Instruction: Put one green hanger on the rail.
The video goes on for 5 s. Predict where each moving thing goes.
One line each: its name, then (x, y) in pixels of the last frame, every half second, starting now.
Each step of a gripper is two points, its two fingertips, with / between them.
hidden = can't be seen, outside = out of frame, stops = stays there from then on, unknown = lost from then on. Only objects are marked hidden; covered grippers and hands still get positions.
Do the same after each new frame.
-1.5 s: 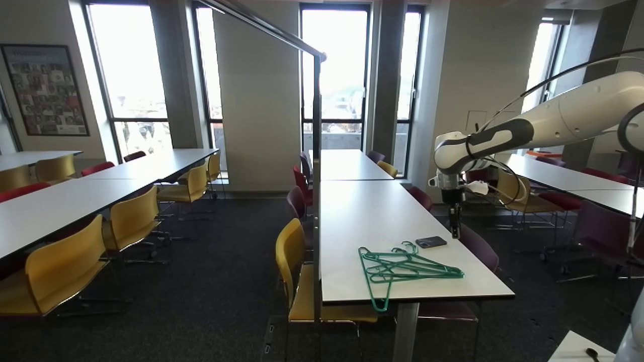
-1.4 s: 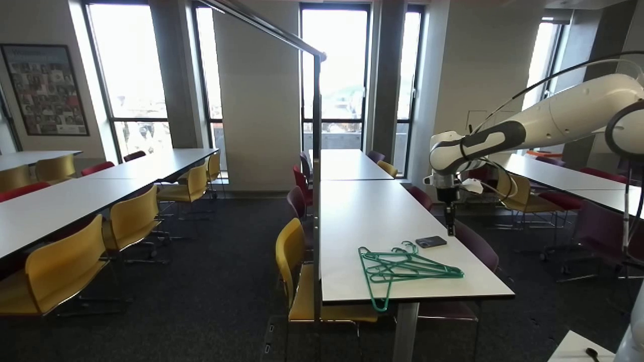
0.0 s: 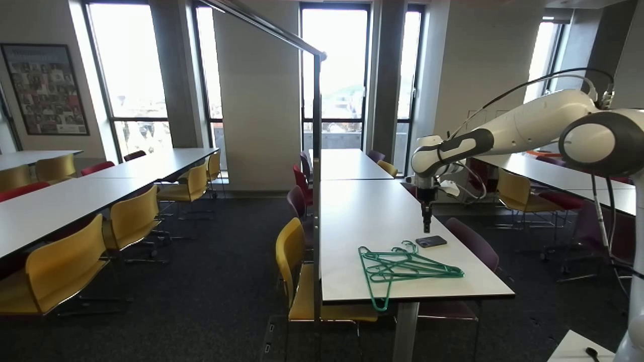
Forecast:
gripper: (427, 225)/(427, 233) (417, 229)/(417, 238) (416, 230)/(417, 238) (413, 238)/(413, 248) (412, 249)/(411, 259) (412, 253)/(410, 263) (405, 250)/(403, 261) (404, 251)/(403, 262) (403, 253)/(402, 264) (398, 256)/(396, 268) (395, 260)/(394, 271)

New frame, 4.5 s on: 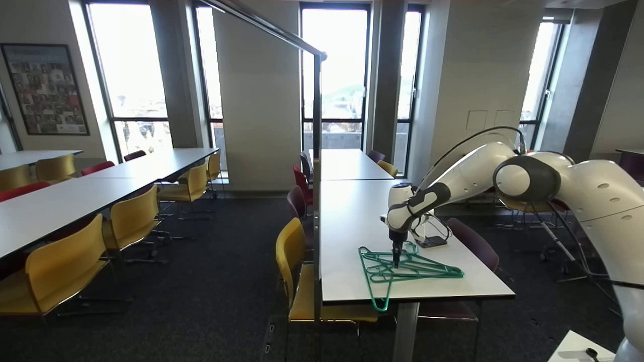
green plastic hanger: (412, 261) (412, 261) (412, 261) (412, 261) (412, 261) (412, 261) (412, 261) (412, 261) (413, 261) (415, 258) (420, 244)
gripper: (398, 256)/(397, 268) (395, 260)/(394, 271) (394, 258)/(392, 270) (392, 258)/(391, 270) (389, 259)/(389, 271) (389, 263)/(389, 272) (389, 264)/(389, 272) (390, 266)/(390, 270) (391, 266)/(391, 267) (393, 263)/(393, 265) (398, 250)/(397, 251)

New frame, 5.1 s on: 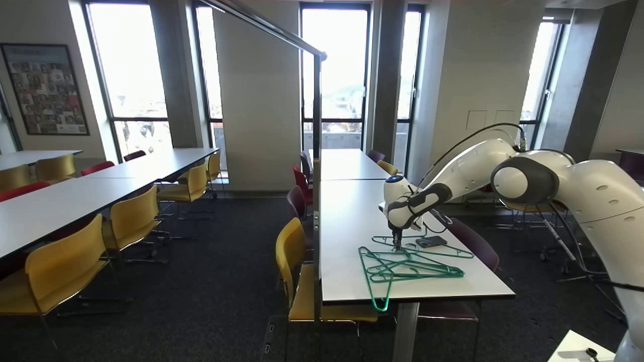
green plastic hanger: (421, 242) (426, 223) (432, 198) (435, 179) (427, 169) (412, 166) (403, 165) (401, 162) (393, 147) (368, 105) (350, 86)
gripper: (399, 247)/(399, 249) (402, 230)/(402, 231) (406, 203)/(406, 205) (412, 188)/(412, 190) (401, 183)/(401, 185) (385, 184)/(386, 187) (375, 186)/(375, 188) (374, 187)/(375, 189) (367, 171)/(368, 174) (345, 127)/(347, 130) (327, 113)/(328, 115)

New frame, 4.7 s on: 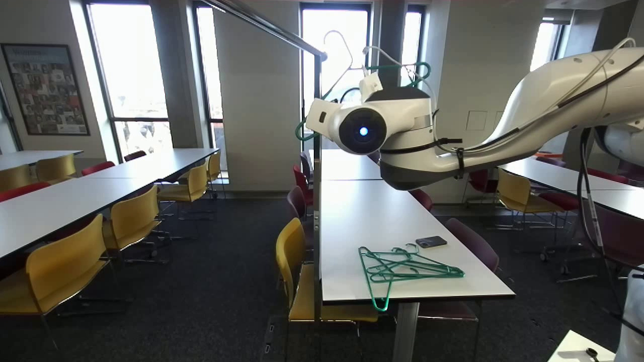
green plastic hanger: (359, 93) (345, 83) (332, 76) (327, 83) (327, 89) (322, 93) (272, 97) (310, 96) (307, 95) (301, 95) (289, 93)
gripper: (337, 121)/(339, 123) (321, 111)/(323, 113) (311, 110)/(313, 113) (305, 118)/(308, 120) (305, 123)/(307, 126) (297, 128)/(307, 140) (278, 109)/(294, 139) (266, 102)/(278, 137) (270, 161)/(274, 196) (280, 208)/(281, 241) (314, 242)/(316, 271)

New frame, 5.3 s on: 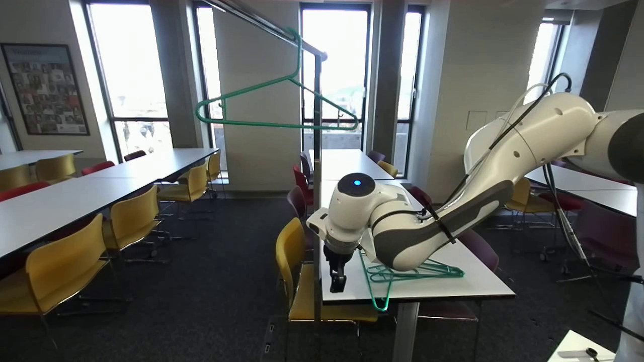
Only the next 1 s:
gripper: (328, 260)/(332, 289) (358, 285)/(367, 309) (363, 286)/(371, 308)

